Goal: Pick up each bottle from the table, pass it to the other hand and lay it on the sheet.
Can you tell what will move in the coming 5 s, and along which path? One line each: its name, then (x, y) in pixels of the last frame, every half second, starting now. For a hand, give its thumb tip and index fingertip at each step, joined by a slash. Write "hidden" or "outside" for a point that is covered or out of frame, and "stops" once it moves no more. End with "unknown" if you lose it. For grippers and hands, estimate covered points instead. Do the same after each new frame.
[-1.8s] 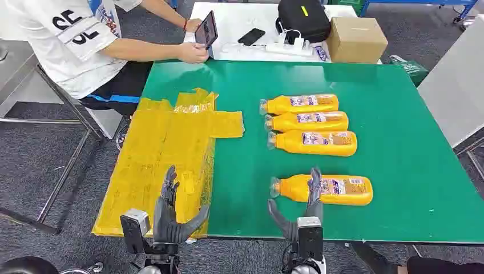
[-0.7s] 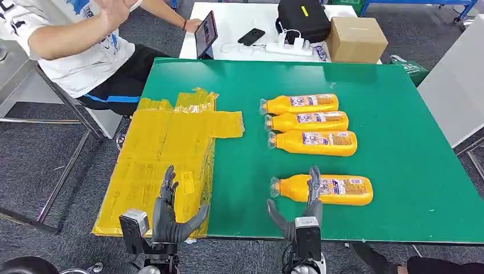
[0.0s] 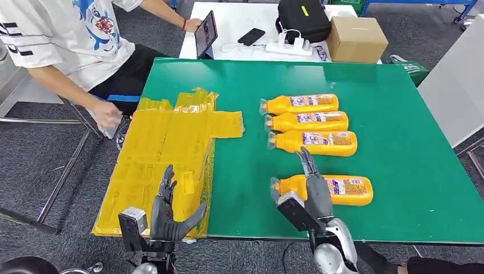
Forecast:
orange detergent bottle: (324, 189) (324, 189) (324, 189) (324, 189) (325, 189) (325, 189) (325, 189) (326, 189) (329, 181) (325, 176) (315, 173)
right robot hand: (274, 189)/(298, 151) (288, 194)/(306, 153) (300, 196)/(311, 160) (312, 198)/(324, 164) (317, 200)/(329, 166) (320, 201)/(332, 167) (325, 202)/(337, 167) (335, 203)/(349, 167) (339, 199)/(356, 168) (339, 197)/(354, 171) (332, 195)/(340, 168)
human hand on the left: (119, 113)/(117, 125) (107, 120)/(103, 127) (110, 120)/(106, 127) (112, 120)/(108, 127) (112, 120)/(109, 128) (113, 121)/(109, 130) stops

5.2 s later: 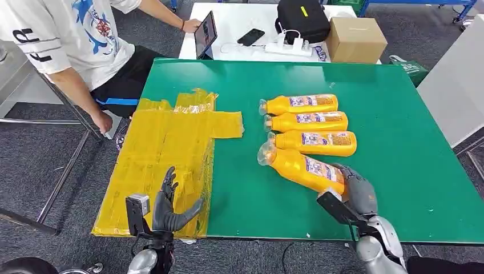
orange detergent bottle: (310, 171) (315, 161) (318, 161) (271, 173) (219, 182) (210, 193) (202, 201) (196, 204) (193, 205) (168, 180) (123, 133)
left robot hand: (202, 198)/(173, 167) (203, 197)/(172, 166) (205, 196)/(175, 161) (224, 213)/(197, 159) (230, 218)/(201, 168) (229, 214)/(204, 162) (227, 213)/(206, 163) (222, 215)/(208, 174) (218, 214)/(208, 187) (193, 186)/(178, 164) (147, 139)/(122, 118)
right robot hand: (327, 193)/(334, 164) (320, 186)/(340, 155) (309, 186)/(341, 158) (256, 203)/(287, 184) (225, 214)/(237, 179) (220, 220)/(228, 183) (216, 226)/(221, 188) (212, 230)/(216, 192) (208, 232)/(215, 189) (204, 233)/(214, 183) (224, 218)/(228, 167)

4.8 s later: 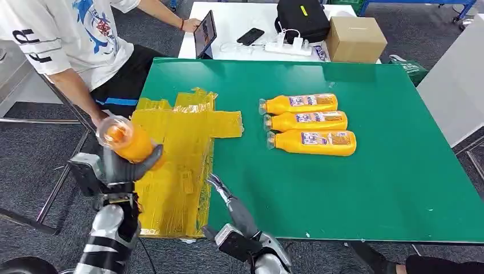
orange detergent bottle: (133, 144) (108, 117) (126, 138) (142, 158) (147, 169) (154, 172) (156, 172) stops
orange detergent bottle: (314, 142) (314, 142) (314, 142) (314, 142) (315, 146) (322, 167) (321, 195) stops
left robot hand: (160, 147)/(136, 129) (128, 126)/(102, 101) (139, 150)/(135, 126) (147, 172)/(162, 148) (145, 185)/(165, 156) (152, 190)/(171, 152) (157, 190)/(172, 154) (164, 189)/(172, 153) (142, 163)/(139, 126) (120, 160)/(117, 112) (154, 178)/(123, 134)
right robot hand: (205, 229)/(209, 178) (252, 201)/(255, 150) (258, 186)/(290, 141) (262, 175)/(316, 134) (257, 178)/(307, 136) (250, 181)/(298, 139) (248, 182)/(294, 140) (247, 182)/(292, 141) (239, 187)/(280, 144) (235, 191)/(273, 147) (266, 179)/(290, 132)
human hand on the left: (111, 120)/(107, 130) (105, 114)/(100, 123) (94, 109)/(95, 118) (122, 110)/(127, 119) (273, 130)/(276, 146) (284, 155)/(288, 172) (282, 180)/(281, 198) (225, 67)/(235, 86) (175, 40)/(179, 54) (151, 48)/(149, 58) (143, 111)/(131, 128)

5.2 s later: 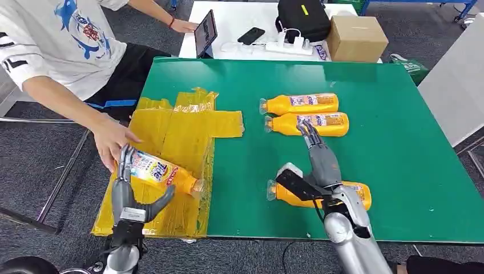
orange detergent bottle: (160, 172) (165, 106) (172, 95) stops
orange detergent bottle: (321, 195) (321, 195) (321, 195) (321, 194) (321, 194) (322, 190) (324, 180) (324, 182) (307, 178) (278, 171) (248, 164)
left robot hand: (172, 187)/(127, 145) (183, 196)/(144, 154) (187, 198)/(150, 155) (189, 198)/(154, 155) (192, 199)/(158, 155) (194, 199)/(162, 155) (195, 198)/(163, 155) (197, 198)/(166, 155) (198, 198)/(174, 154) (200, 198)/(187, 151) (202, 198)/(199, 148)
right robot hand: (281, 173)/(299, 125) (293, 185)/(302, 150) (312, 201)/(312, 170) (316, 203)/(319, 171) (321, 205)/(326, 171) (326, 205)/(333, 172) (333, 201)/(343, 174) (333, 202)/(340, 177) (315, 203)/(324, 175) (284, 202)/(299, 171) (254, 202)/(274, 167)
human hand on the left: (141, 141)/(124, 163) (140, 89)/(134, 111) (151, 84)/(147, 98) (149, 83)/(145, 97) (147, 82)/(142, 97) stops

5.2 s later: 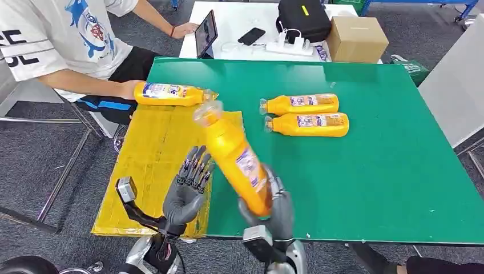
orange detergent bottle: (237, 161) (205, 183) (196, 189) (191, 193) (182, 183) (165, 159) (147, 135) (150, 157) (152, 167) (154, 168) (157, 169)
orange detergent bottle: (309, 125) (309, 125) (309, 125) (309, 125) (314, 137) (320, 163) (323, 192) stops
left robot hand: (203, 198)/(204, 147) (207, 200)/(205, 156) (206, 198)/(209, 162) (203, 201)/(208, 173) (199, 190)/(196, 167) (176, 172)/(174, 143) (142, 157)/(150, 113) (149, 175)/(163, 141) (151, 184)/(167, 154) (156, 184)/(168, 153) (164, 183)/(169, 150)
right robot hand: (241, 201)/(264, 165) (217, 220)/(232, 181) (210, 223)/(222, 185) (205, 231)/(217, 185) (207, 231)/(217, 180) (233, 212)/(240, 161) (272, 185)/(278, 136) (284, 182)/(306, 128) (281, 183)/(304, 127) (268, 182)/(295, 130) (252, 180)/(287, 135)
human hand on the left: (146, 82)/(141, 97) (145, 82)/(140, 97) (144, 79)/(139, 93) (213, 86)/(211, 99) (273, 120)/(275, 136) (276, 116)/(282, 132) (266, 79)/(277, 89) (158, 22)/(168, 27) (110, 22)/(116, 31) (100, 19)/(105, 31) (102, 23)/(108, 34)
human hand on the right: (192, 33)/(201, 26) (192, 33)/(201, 26) (192, 33)/(201, 26) (193, 32)/(201, 26) (193, 32)/(201, 26) (193, 32)/(200, 26) (193, 32)/(200, 26) (192, 33)/(200, 26) (188, 33)/(197, 28) (176, 44)/(186, 40) (160, 60)/(170, 56)

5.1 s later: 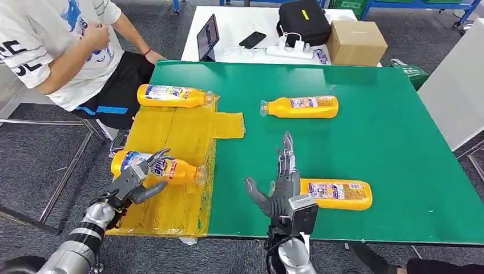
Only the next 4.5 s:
orange detergent bottle: (157, 169) (158, 156) (159, 143) (163, 127) (169, 109) stops
orange detergent bottle: (323, 193) (323, 193) (323, 193) (323, 193) (324, 192) (329, 190) (330, 191) (330, 190) (330, 187) (329, 185)
left robot hand: (166, 183)/(169, 150) (160, 180)/(142, 147) (154, 177)/(116, 145) (155, 176)/(112, 140) (159, 176)/(121, 132) (166, 176)/(125, 139) (169, 176)/(130, 142) (171, 176)/(134, 142) (175, 176)/(139, 141) (178, 176)/(142, 140)
right robot hand: (249, 179)/(286, 135) (271, 188)/(298, 148) (294, 196)/(309, 161) (311, 201)/(324, 169) (325, 204)/(340, 175) (329, 202)/(345, 171) (329, 201)/(345, 169) (331, 202)/(345, 168) (336, 202)/(351, 167) (340, 200)/(358, 169)
human hand on the left: (102, 24)/(109, 34) (115, 64)/(115, 77) (127, 103)/(121, 120) (130, 99)/(125, 115) (127, 66)/(128, 78) (138, 84)/(137, 94) (137, 88)/(136, 98) (136, 90)/(135, 100) stops
human hand on the right: (157, 64)/(167, 60) (156, 62)/(167, 59) (155, 60)/(167, 57) (154, 60)/(167, 57) (154, 60)/(167, 57) (111, 60)/(119, 66) (80, 66)/(87, 77) (84, 74)/(90, 84) (85, 77)/(90, 87) (80, 74)/(83, 86)

